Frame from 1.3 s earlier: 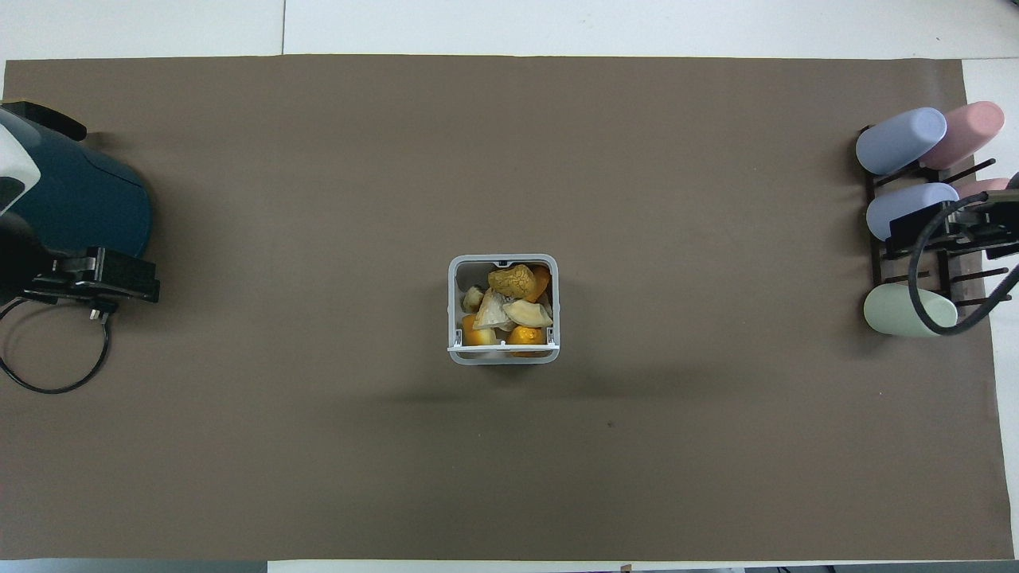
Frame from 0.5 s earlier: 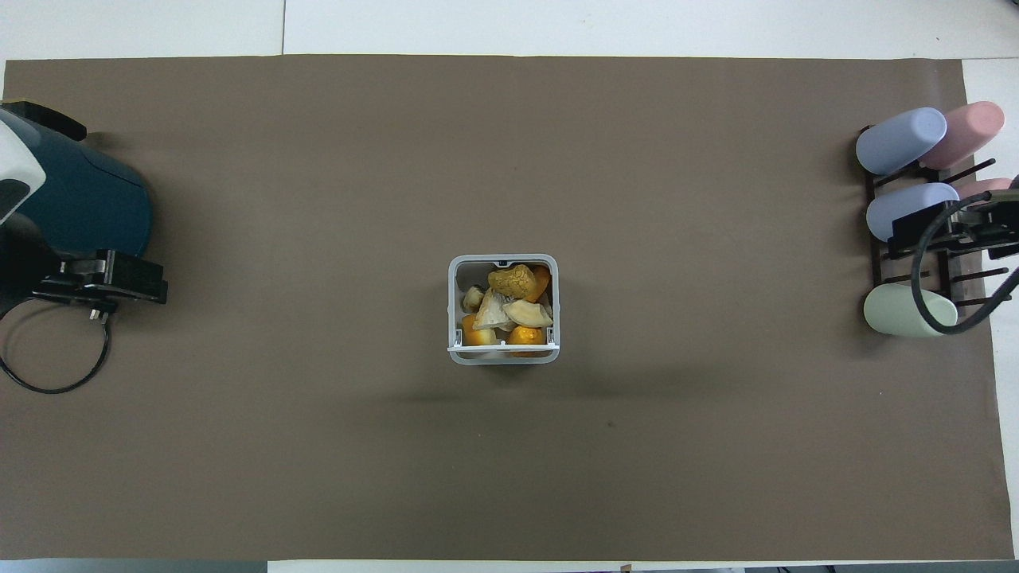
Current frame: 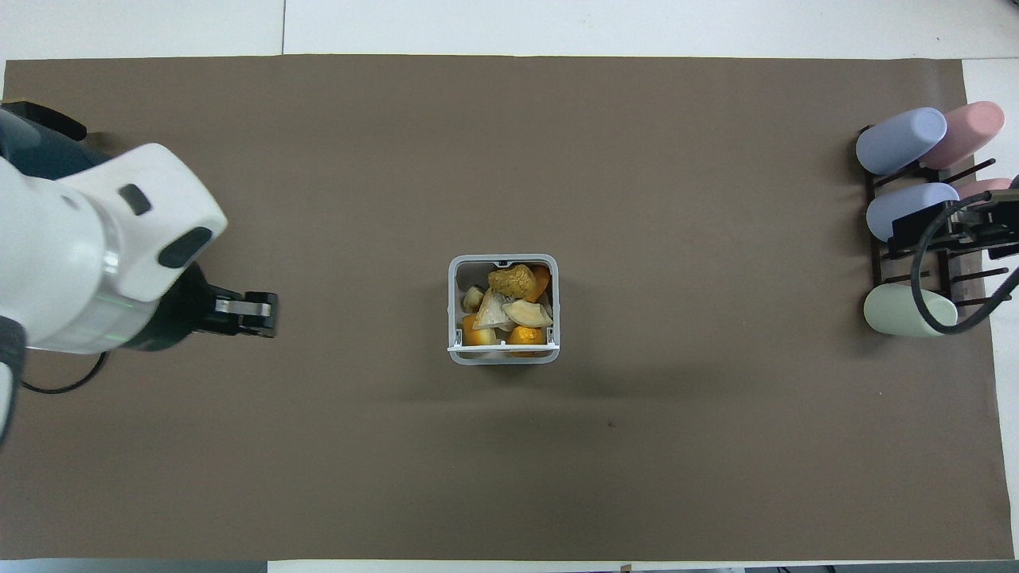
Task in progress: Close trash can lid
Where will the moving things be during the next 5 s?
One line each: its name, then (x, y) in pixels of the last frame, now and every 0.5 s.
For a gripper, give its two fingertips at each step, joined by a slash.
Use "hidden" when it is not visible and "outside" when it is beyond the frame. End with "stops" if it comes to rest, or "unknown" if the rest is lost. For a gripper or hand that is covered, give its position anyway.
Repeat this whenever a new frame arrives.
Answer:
white trash can lid: (503, 350) (503, 350) (503, 350) (503, 345) (503, 331) (503, 316) stops
robot's left gripper: (341, 349)/(328, 349) (484, 413)/(483, 413) (500, 389)/(499, 389) (497, 360)/(496, 360) (495, 321)/(495, 321) (503, 297)/(502, 297) (497, 283)/(497, 284) (498, 283)/(497, 283) (498, 282)/(497, 282) (498, 282)/(497, 282) (466, 266)/(466, 266)

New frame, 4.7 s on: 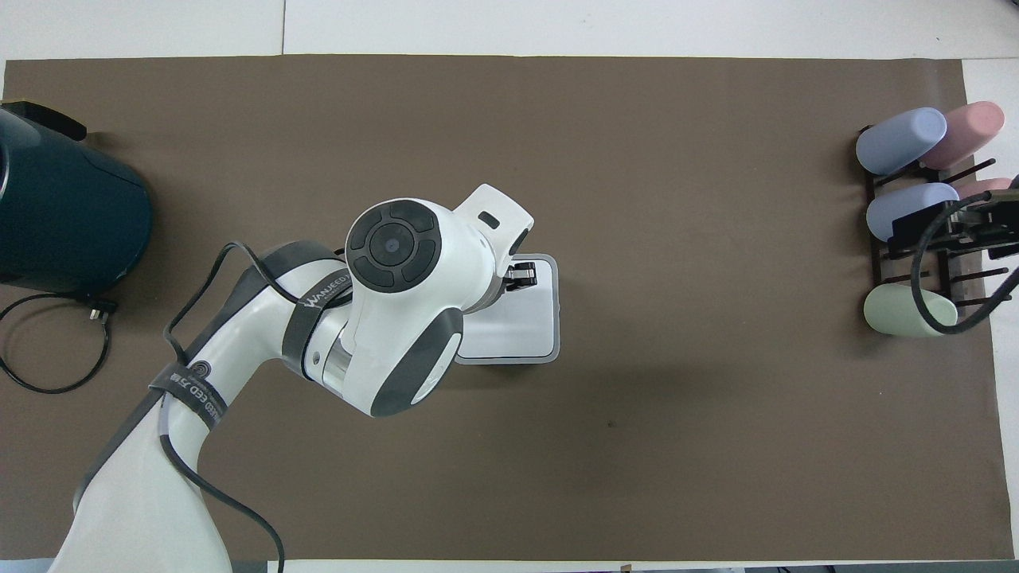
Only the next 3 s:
robot's left gripper: (496, 280)/(496, 280) (398, 255)/(398, 256) (174, 260)/(174, 260) (147, 291)/(86, 290) (116, 316)/(18, 316) (119, 313)/(21, 315) (120, 308)/(22, 310)

